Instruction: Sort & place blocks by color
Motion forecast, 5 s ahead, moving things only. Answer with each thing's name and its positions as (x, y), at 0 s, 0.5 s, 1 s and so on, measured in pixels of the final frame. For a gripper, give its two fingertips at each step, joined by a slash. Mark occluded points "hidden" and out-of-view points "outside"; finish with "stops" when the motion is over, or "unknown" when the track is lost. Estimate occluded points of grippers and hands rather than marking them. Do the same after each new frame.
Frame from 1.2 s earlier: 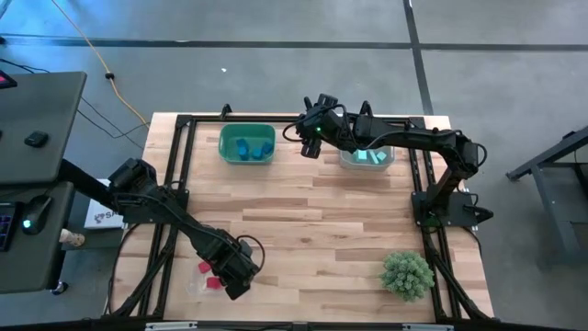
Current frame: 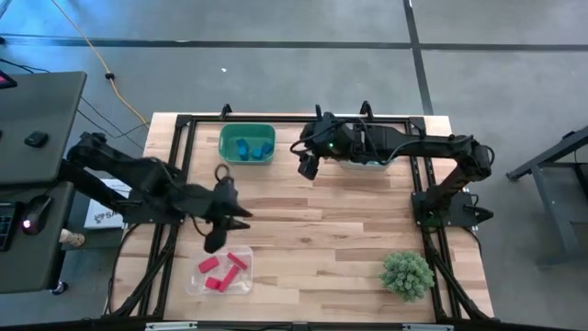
robot's left gripper: (250, 223)/(250, 228) (228, 215)/(226, 220) (213, 211)/(210, 216) (210, 206)/(208, 210) (221, 207)/(219, 211) (223, 203)/(222, 207) stops
robot's right gripper: (294, 150)/(301, 134) (283, 169)/(291, 157) (274, 176)/(280, 163) (272, 172)/(277, 160) (296, 165)/(299, 149) (362, 135)/(370, 120) (380, 157)/(383, 142) (385, 173)/(387, 160) (383, 179)/(384, 166) (369, 189)/(371, 177) (369, 191)/(371, 179)

